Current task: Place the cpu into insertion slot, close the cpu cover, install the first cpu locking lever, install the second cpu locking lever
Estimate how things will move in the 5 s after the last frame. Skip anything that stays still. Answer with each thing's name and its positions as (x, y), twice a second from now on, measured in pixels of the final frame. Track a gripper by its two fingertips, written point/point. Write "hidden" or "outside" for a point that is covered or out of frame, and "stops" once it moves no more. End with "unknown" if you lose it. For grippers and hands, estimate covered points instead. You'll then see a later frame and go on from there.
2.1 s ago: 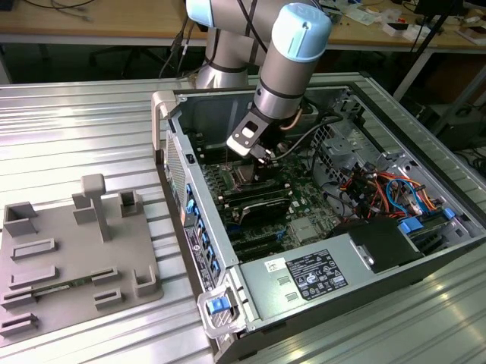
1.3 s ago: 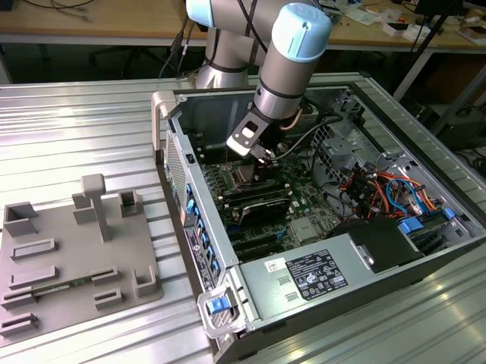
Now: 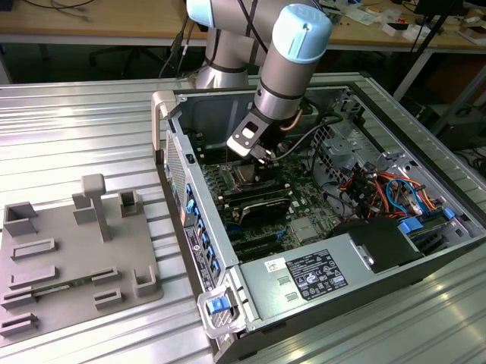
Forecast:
gripper: (258, 179)/(249, 161) (258, 177)/(249, 160) (258, 178)/(249, 160) (258, 178)/(249, 160) (259, 179)/(249, 158) (259, 179)/(249, 158) (259, 178)/(249, 157) (260, 176)/(249, 156) (260, 174)/(250, 154) (258, 168)/(253, 159) (255, 164)/(255, 164)

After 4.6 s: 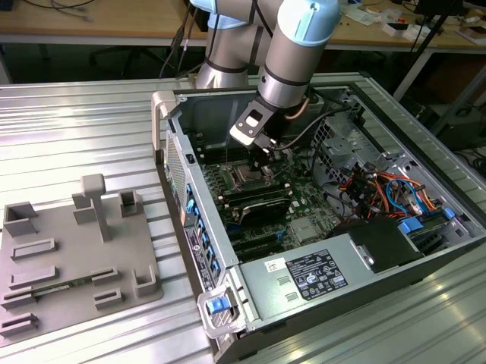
gripper: (257, 167)/(254, 161) (255, 164)/(255, 164) (255, 164)/(255, 164) (255, 164)/(255, 164) (255, 164)/(255, 164) (256, 163)/(256, 163) (256, 163)/(256, 163) (256, 163)/(256, 163) (256, 163)/(256, 162) (257, 161)/(257, 161) (258, 157)/(258, 157)

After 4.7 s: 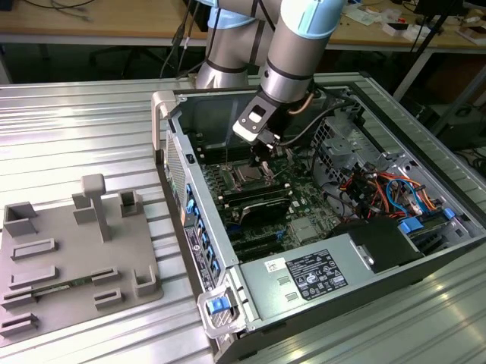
gripper: (257, 160)/(257, 160) (259, 154)/(259, 154) (263, 151)/(262, 151) (273, 150)/(273, 150) (275, 148)/(275, 148) (278, 146)/(278, 146) (283, 145)/(283, 145) (288, 143)/(288, 143) (293, 141)/(293, 141) (299, 140)/(299, 140) (300, 144)/(299, 144)

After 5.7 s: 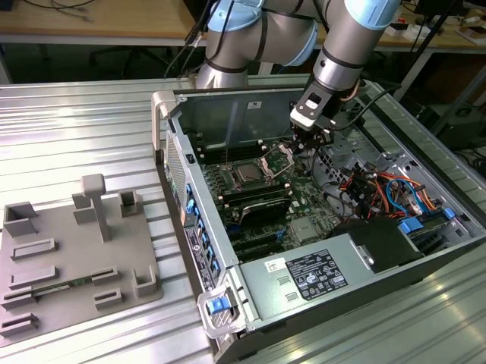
metal CPU socket cover: (277, 162) (277, 161) (275, 160) (274, 159) (272, 158) (254, 169) (250, 172) stops
gripper: (298, 148)/(297, 147) (294, 148)/(294, 148) (291, 149)/(291, 149) (288, 149)/(288, 149) (283, 150)/(283, 150) (273, 152)/(273, 151) (270, 152)/(270, 152) (270, 152)/(270, 152) (269, 152)/(269, 152) (264, 154)/(264, 154) (259, 156)/(259, 156)

